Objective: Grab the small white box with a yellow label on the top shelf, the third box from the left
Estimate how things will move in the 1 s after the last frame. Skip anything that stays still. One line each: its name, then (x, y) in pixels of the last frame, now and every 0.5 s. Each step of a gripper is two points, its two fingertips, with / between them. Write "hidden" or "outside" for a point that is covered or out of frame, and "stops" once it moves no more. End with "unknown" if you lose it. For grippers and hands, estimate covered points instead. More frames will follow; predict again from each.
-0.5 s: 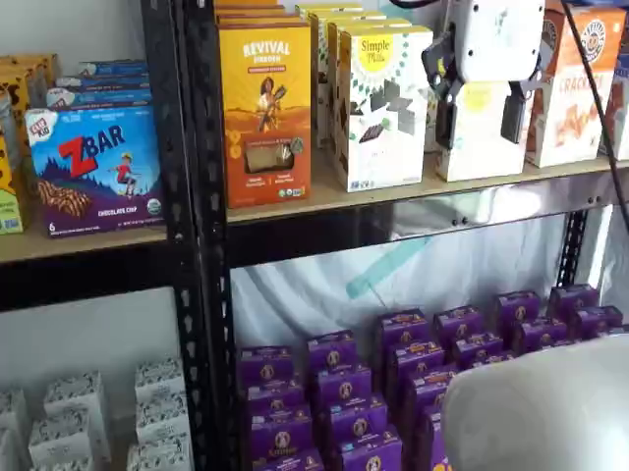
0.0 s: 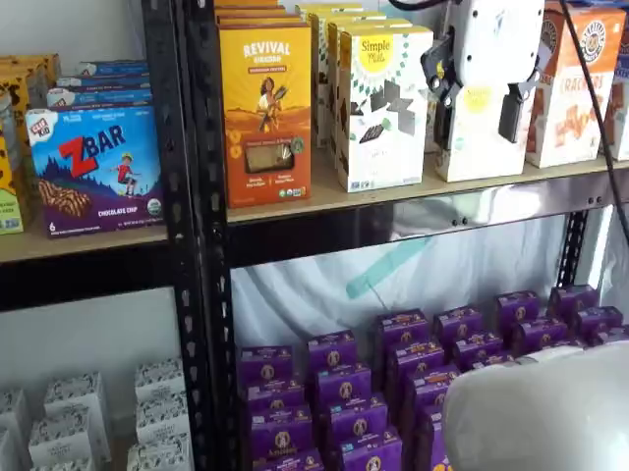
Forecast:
white gripper with black fingers: (444, 148)/(509, 140) (450, 129)/(510, 121) (461, 97)/(517, 88)

